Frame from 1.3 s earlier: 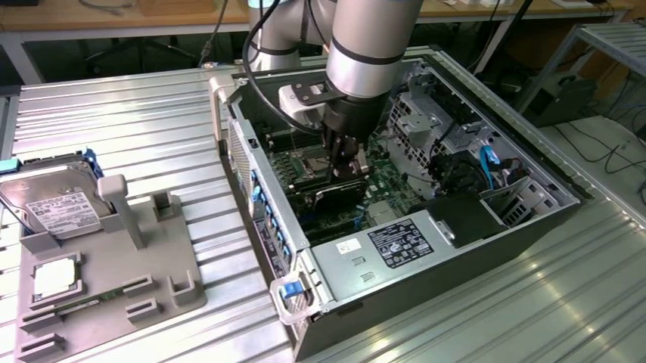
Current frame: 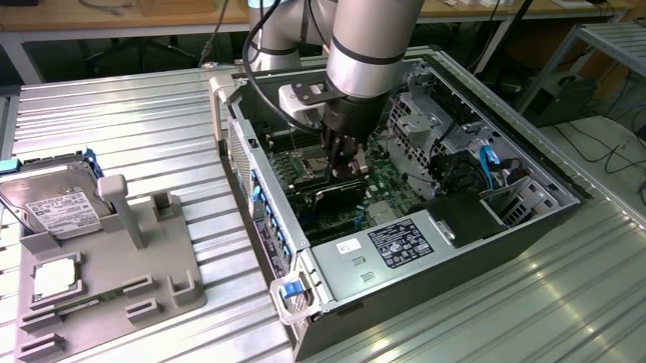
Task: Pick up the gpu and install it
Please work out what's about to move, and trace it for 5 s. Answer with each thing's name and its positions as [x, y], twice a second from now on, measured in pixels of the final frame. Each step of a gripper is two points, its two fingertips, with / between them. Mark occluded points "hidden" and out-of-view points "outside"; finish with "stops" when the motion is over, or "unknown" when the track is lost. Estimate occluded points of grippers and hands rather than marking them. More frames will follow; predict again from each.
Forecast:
gripper: [332, 178]/[332, 178] [323, 180]/[323, 181] [312, 182]/[313, 183] [301, 183]/[301, 184] [296, 183]/[296, 183] [296, 183]/[296, 183] [293, 185]/[293, 185] [288, 186]/[289, 186] [284, 187]/[284, 187] [280, 189]/[280, 190] [278, 190]/[278, 190]

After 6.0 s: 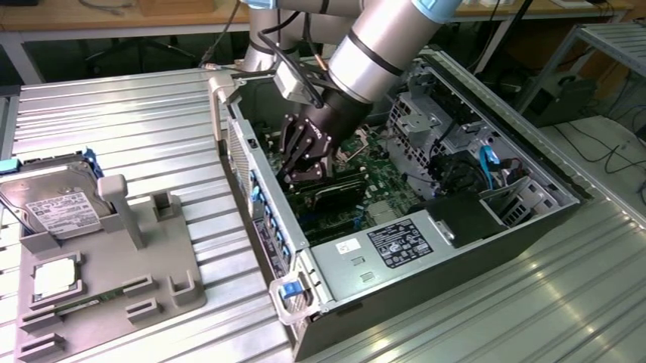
gripper: [277, 186]/[277, 186] [282, 186]/[283, 186] [286, 185]/[286, 185] [294, 185]/[294, 185] [301, 182]/[301, 182] [303, 173]/[303, 173] [309, 172]/[309, 172] [307, 173]/[307, 174] [303, 177]/[303, 177] stops

